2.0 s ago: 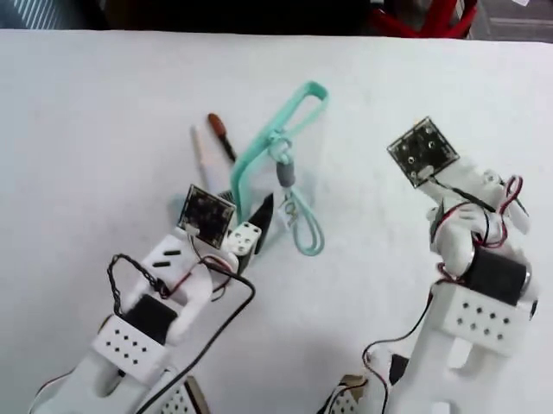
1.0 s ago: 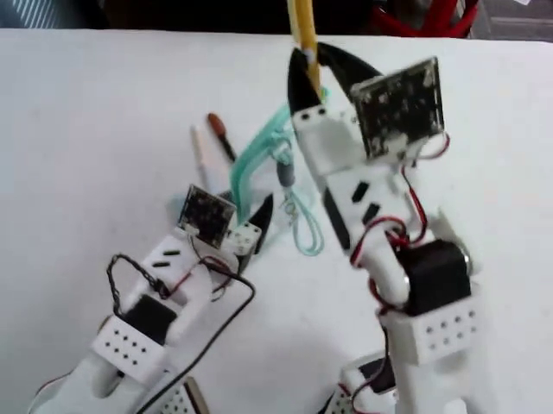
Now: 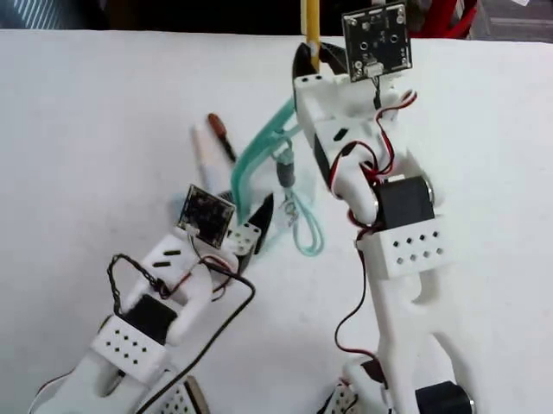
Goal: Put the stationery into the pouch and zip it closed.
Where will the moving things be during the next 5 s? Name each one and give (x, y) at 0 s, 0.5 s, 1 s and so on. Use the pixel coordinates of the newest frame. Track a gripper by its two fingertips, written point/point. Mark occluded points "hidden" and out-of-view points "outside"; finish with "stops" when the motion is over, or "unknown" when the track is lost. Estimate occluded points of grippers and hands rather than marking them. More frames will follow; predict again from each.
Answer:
translucent pouch with teal zipper: (277, 168) (277, 168) (277, 168) (277, 168) (277, 168) (277, 168) (277, 170) (279, 175) (283, 180) stops
pastel pink and lilac pen: (206, 171) (206, 171) (206, 171) (206, 171) (206, 171) (206, 171) (206, 171) (206, 171) (206, 171) (202, 172) (193, 161)
left gripper: (248, 188)/(273, 192) (248, 188)/(273, 192) (248, 188)/(273, 192) (248, 188)/(273, 192) (248, 187)/(272, 192) (242, 196)/(282, 206) (161, 192)/(212, 202) (132, 166)/(180, 168) (156, 147)/(199, 148) (181, 149)/(210, 149) (185, 141)/(198, 141)
right gripper: (303, 43)/(320, 42) (307, 58)/(333, 52) (314, 61)/(366, 50) (325, 71)/(375, 63) (315, 75)/(357, 71) (312, 77)/(328, 75) (317, 80)/(327, 79) (325, 92)/(334, 91) (333, 99)/(341, 98) stops

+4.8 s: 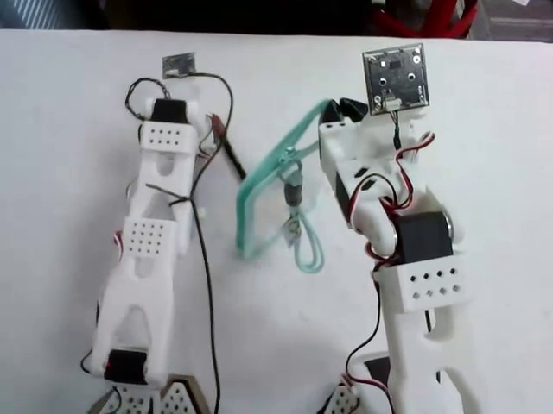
pastel pink and lilac pen: (195, 174) (190, 141) (198, 120) (193, 120) (153, 188) (181, 174) (242, 111) (304, 47) hidden hidden hidden
left gripper: (187, 155)/(200, 155) (182, 121)/(195, 121) (189, 91)/(208, 96) (182, 85)/(207, 95) (140, 159)/(166, 174) (168, 154)/(196, 165) (232, 85)/(256, 92) (296, 16)/(316, 20) (281, 53)/(311, 59) (231, 81)/(266, 84) (173, 101)/(208, 99)

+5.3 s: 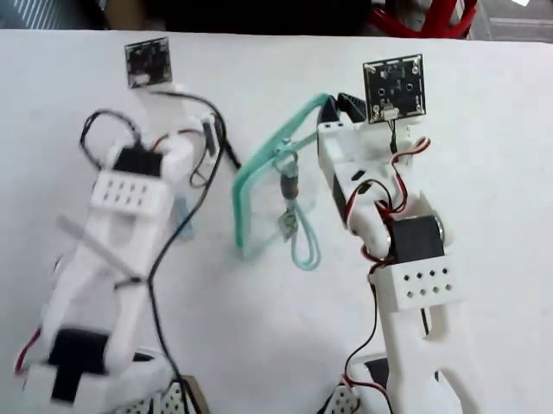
black pen with red cap: (229, 151) (229, 151) (229, 151) (226, 126) (222, 96) (218, 65) (204, 90) (188, 130) (260, 101) (313, 61) (319, 61)
left gripper: (177, 119)/(213, 116) (197, 138)/(230, 131) (212, 140)/(229, 135) (214, 115)/(229, 111) (213, 82)/(230, 78) (212, 50)/(231, 46) (198, 77)/(220, 79) (181, 120)/(206, 127) (254, 91)/(273, 99) (308, 43)/(326, 50) (315, 45)/(332, 51)

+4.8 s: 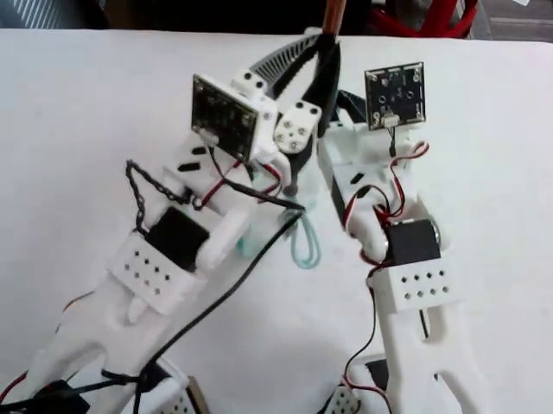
black pen with red cap: (327, 53) (308, 72) hidden hidden hidden hidden hidden hidden hidden hidden hidden
light blue eraser: hidden hidden (182, 217) (182, 217) (182, 217) (182, 217) (182, 220) (181, 223) (192, 223) (190, 123) (267, 70)
left gripper: (321, 34)/(340, 41) (305, 61)/(321, 67) (246, 58)/(288, 60) (214, 105)/(254, 104) (181, 152)/(220, 148) (149, 198)/(187, 191) (157, 204)/(187, 199) (166, 209)/(188, 207) (182, 209)/(200, 210) (180, 110)/(205, 113) (257, 56)/(285, 62)

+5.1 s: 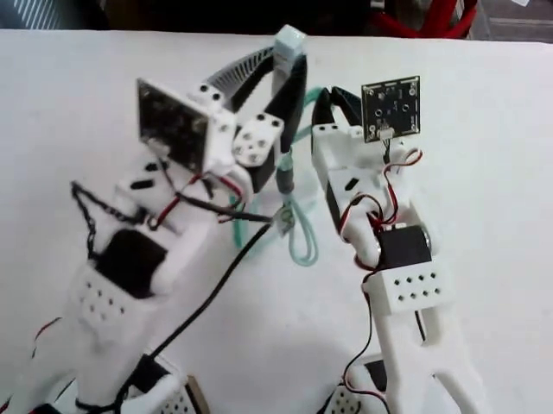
translucent pouch with teal zipper: (276, 173) (276, 173) (276, 173) (276, 173) (279, 173) (281, 173) (281, 173) (284, 175) (288, 177) (289, 177) (284, 170)
light blue eraser: (286, 62) (308, 73) (301, 72) (296, 97) (293, 115) hidden hidden hidden hidden hidden hidden
left gripper: (276, 47)/(305, 54) (299, 61)/(324, 67) (292, 63)/(317, 67) (287, 91)/(310, 95) (281, 105)/(311, 108) (246, 117)/(289, 132) (231, 175)/(267, 195) (239, 178)/(270, 191) (248, 181)/(273, 187) (254, 183)/(274, 183) (249, 180)/(269, 180)
right gripper: (325, 88)/(334, 86) (326, 87)/(334, 85) (326, 87)/(334, 85) (326, 87)/(334, 85) (327, 87)/(334, 85) (329, 87)/(337, 85) (329, 87)/(337, 85) (332, 94)/(347, 92) (334, 102)/(357, 98) (339, 113)/(374, 105) (344, 139)/(404, 116)

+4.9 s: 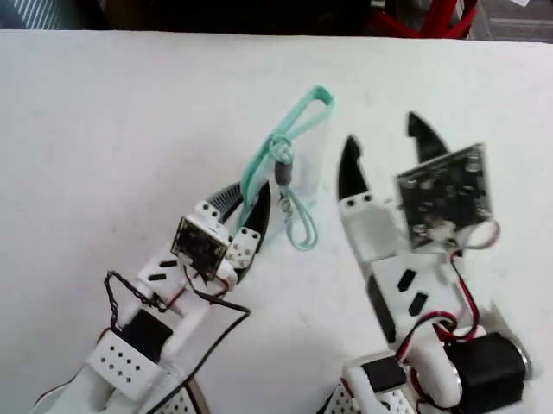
right gripper: (352, 135)/(410, 112) (314, 158)/(376, 131) (277, 181)/(342, 150) (269, 184)/(331, 148) (266, 172)/(328, 136) (264, 162)/(296, 143) (280, 146)/(295, 139) (302, 135)/(317, 126) (344, 100)/(355, 97) (320, 114)/(337, 108) (288, 151)/(336, 126)

